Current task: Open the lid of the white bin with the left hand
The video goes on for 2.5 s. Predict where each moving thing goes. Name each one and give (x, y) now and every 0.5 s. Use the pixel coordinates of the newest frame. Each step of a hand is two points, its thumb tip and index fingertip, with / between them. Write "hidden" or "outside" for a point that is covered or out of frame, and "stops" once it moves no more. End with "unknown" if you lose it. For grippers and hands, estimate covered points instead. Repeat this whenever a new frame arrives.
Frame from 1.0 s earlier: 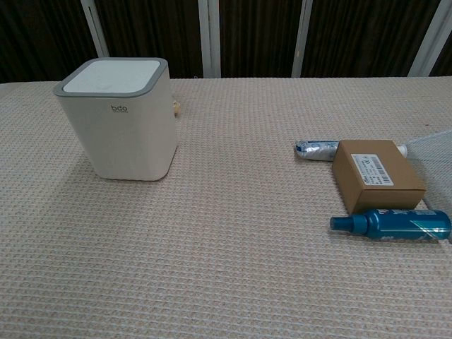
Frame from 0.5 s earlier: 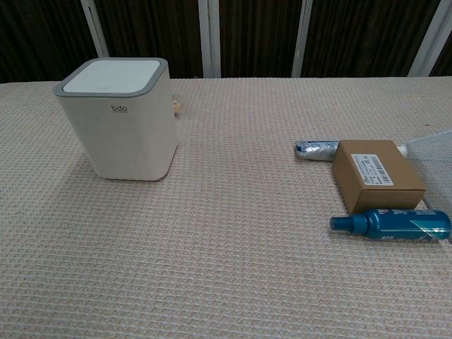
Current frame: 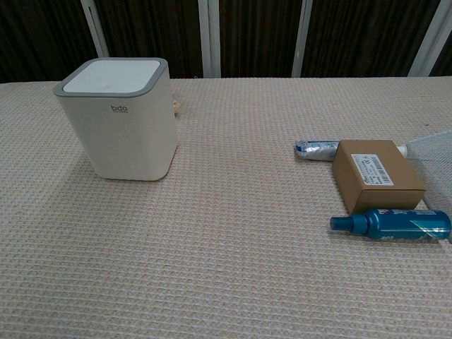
white bin with hinged lid: (120, 117) (120, 117) (120, 117) (121, 117) (121, 117) (122, 95)
left five-fingered robot hand: outside outside outside (81, 107)/(114, 83) (76, 110)/(109, 87) (52, 72)/(80, 8)

